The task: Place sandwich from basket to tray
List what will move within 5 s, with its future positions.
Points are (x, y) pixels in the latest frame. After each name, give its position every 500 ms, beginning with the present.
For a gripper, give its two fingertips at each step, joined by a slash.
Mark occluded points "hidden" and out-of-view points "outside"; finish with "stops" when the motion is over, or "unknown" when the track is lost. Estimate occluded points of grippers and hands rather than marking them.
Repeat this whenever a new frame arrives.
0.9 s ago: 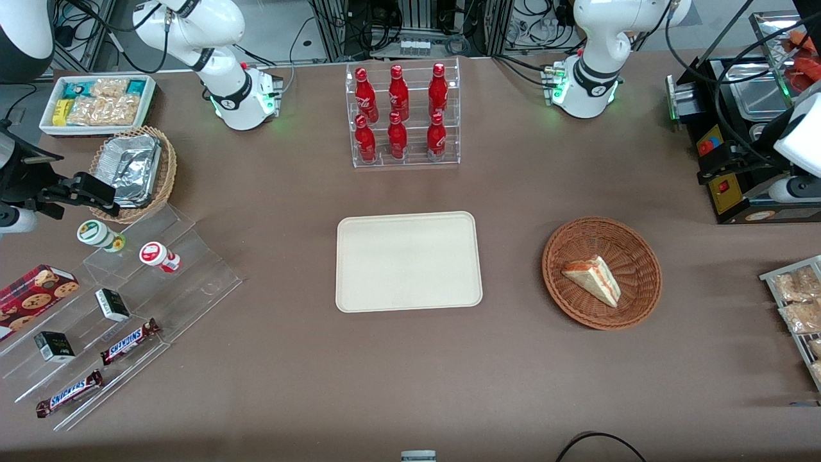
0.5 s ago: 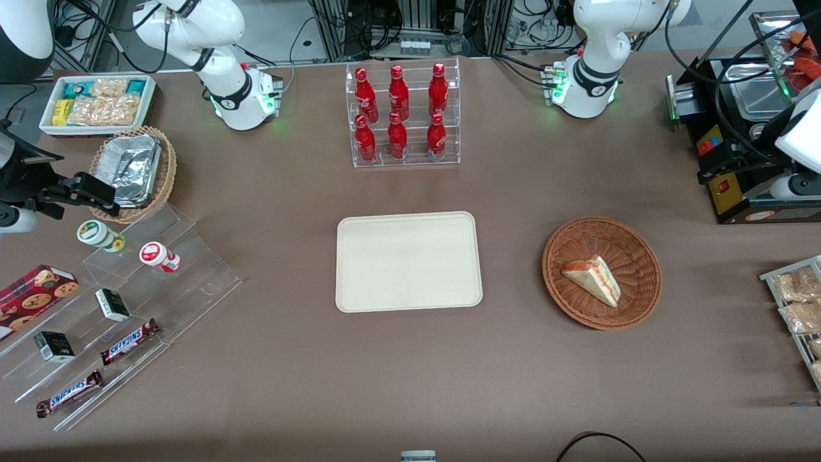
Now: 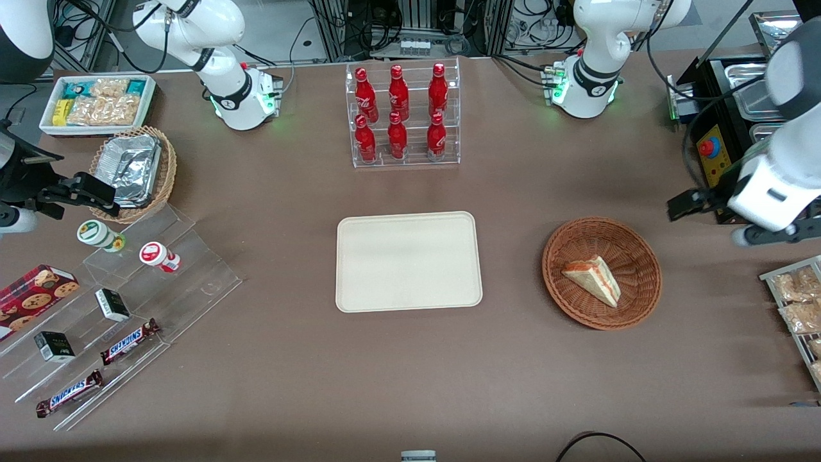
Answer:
triangular sandwich: (594, 278) (594, 278) (594, 278) (594, 278) (594, 278) (594, 278) (596, 282) (575, 275) (518, 267) (456, 259) (417, 252)
gripper: (672, 217)/(720, 209) (630, 254)/(662, 230) (604, 268)/(628, 241) (596, 273)/(617, 247) (587, 273)/(608, 247) (583, 279)/(602, 254) (588, 279)/(594, 271) (583, 265)/(588, 260) (507, 247)/(513, 244) (441, 237)/(447, 235) (413, 233)/(418, 233)

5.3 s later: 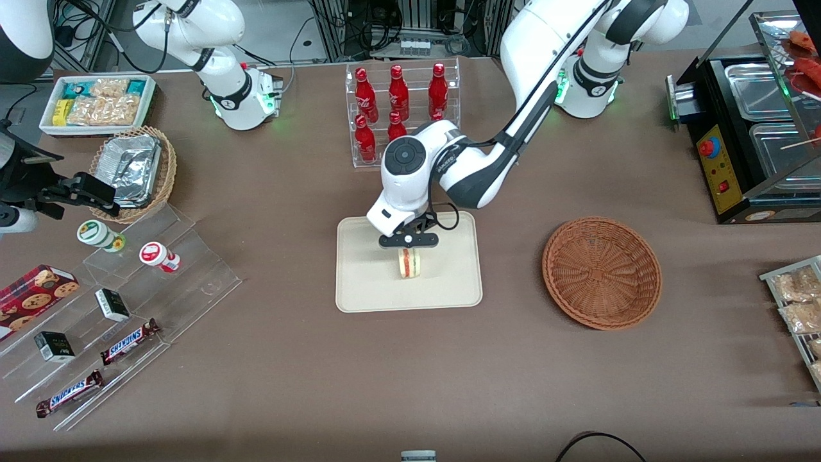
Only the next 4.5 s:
gripper: (406, 234)/(412, 234) (406, 236)/(411, 236) (397, 236)/(417, 236) (389, 244)/(425, 242) (450, 245)/(492, 234) (536, 216)/(582, 203) (609, 212)/(657, 200) (669, 200)/(720, 194) (698, 181)/(751, 177) (708, 178)/(762, 174)

